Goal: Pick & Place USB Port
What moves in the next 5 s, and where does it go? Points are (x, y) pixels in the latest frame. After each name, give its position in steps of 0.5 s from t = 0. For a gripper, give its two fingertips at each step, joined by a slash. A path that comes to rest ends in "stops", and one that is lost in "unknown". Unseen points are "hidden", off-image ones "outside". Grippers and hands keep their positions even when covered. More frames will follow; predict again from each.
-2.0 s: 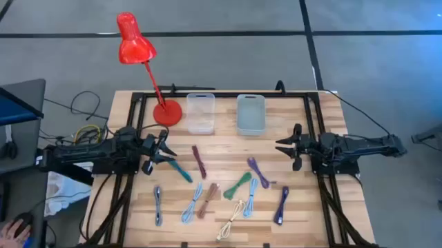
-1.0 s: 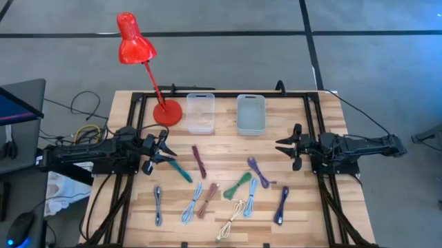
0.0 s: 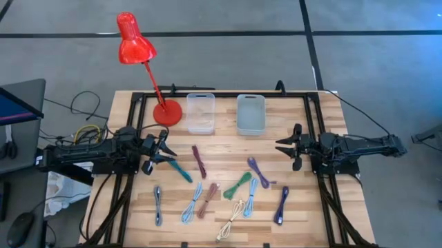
robot's left gripper: (177, 156)/(175, 160) (177, 155)/(175, 159) (177, 154)/(175, 158) (176, 153)/(174, 157) (178, 148)/(177, 152) (183, 142)/(183, 146) (187, 143)/(187, 146) (199, 150)/(199, 156) (203, 159)/(203, 165) (201, 155)/(201, 163) (196, 157)/(200, 164)
robot's right gripper: (275, 146)/(276, 142) (276, 144)/(276, 139) (276, 143)/(276, 138) (276, 139)/(278, 134) (276, 139)/(278, 135) (280, 141)/(282, 137) (277, 139)/(278, 135) (277, 137)/(278, 132) (277, 135)/(279, 131) stops

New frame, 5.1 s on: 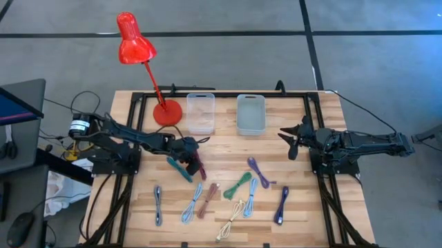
robot's left gripper: (196, 159)/(200, 166) (197, 165)/(202, 168) (203, 163)/(207, 164) (206, 162)/(210, 164) (202, 162)/(205, 162) (190, 161)/(193, 162) (201, 155)/(204, 156) (208, 152)/(210, 153) (201, 165)/(206, 166) (203, 162)/(208, 164) (205, 155)/(206, 158)

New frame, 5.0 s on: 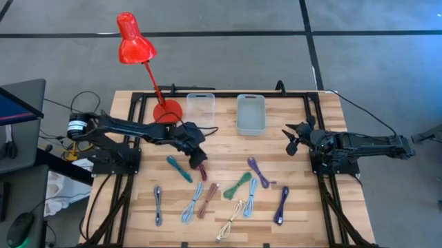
maroon coiled USB cable: (200, 164) (200, 164) (200, 164) (200, 163) (201, 162) (202, 162) (202, 162) (199, 160) (199, 152) (200, 134) (200, 117)
teal coiled USB cable: (180, 169) (180, 169) (180, 169) (180, 169) (180, 169) (180, 169) (180, 169) (170, 163) (163, 159) (161, 158) (160, 157)
robot's left gripper: (205, 155)/(206, 158) (190, 154)/(190, 157) (193, 155)/(194, 159) (197, 151)/(200, 160) (200, 149)/(204, 157) (195, 150)/(200, 157) (197, 149)/(203, 155) (203, 150)/(206, 154) (209, 151)/(209, 151) (216, 135)/(216, 136) (203, 106)/(204, 107)

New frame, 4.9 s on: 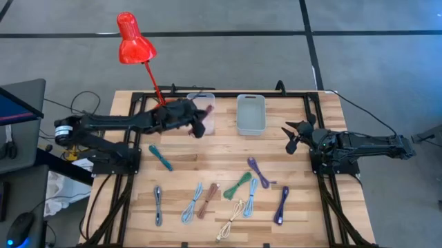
maroon coiled USB cable: (201, 120) (198, 106) (198, 109) (198, 111) (200, 112) stops
robot's left gripper: (206, 111)/(206, 112) (203, 97)/(204, 97) (202, 101)/(203, 101) (202, 105)/(203, 105) (202, 100)/(205, 103) (205, 98)/(208, 101) (214, 115)/(214, 119) (218, 139)/(217, 144) (199, 145)/(199, 148) (192, 152)/(192, 154) (192, 151)/(192, 153)
robot's right gripper: (282, 127)/(285, 122) (282, 127)/(285, 122) (282, 127)/(285, 122) (282, 127)/(285, 122) (282, 127)/(285, 122) (282, 127)/(285, 122) (280, 133)/(283, 128) (278, 142)/(280, 137) (278, 143)/(279, 137) (279, 147)/(280, 142) (272, 156)/(273, 151)

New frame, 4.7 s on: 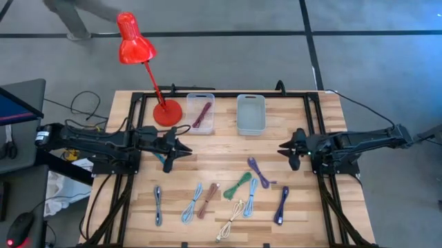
purple coiled USB cable: (259, 173) (259, 173) (259, 173) (259, 172) (259, 170) (260, 168) (257, 149) (254, 126) (254, 109) (250, 112) (248, 114)
robot's right gripper: (277, 151)/(279, 146) (269, 157)/(271, 152) (260, 164)/(263, 156) (253, 171)/(256, 162) (253, 170)/(255, 165) (254, 167)/(254, 166) (251, 151)/(251, 151) (249, 122)/(249, 122) (249, 105)/(249, 105) (244, 108)/(244, 108) (242, 111)/(242, 111)

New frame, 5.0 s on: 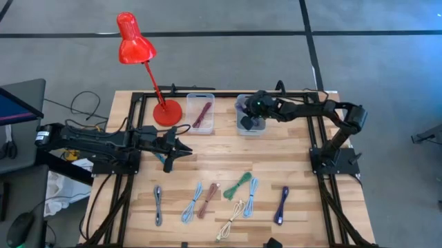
robot's right gripper: (242, 111)/(242, 111) (244, 108)/(245, 106) (243, 109)/(244, 108) (244, 121)/(244, 119) (248, 146)/(247, 144) (249, 162)/(248, 159) (250, 170)/(249, 162) (249, 181)/(247, 171) (247, 185)/(245, 176) (247, 185)/(245, 177) (244, 182)/(244, 181)

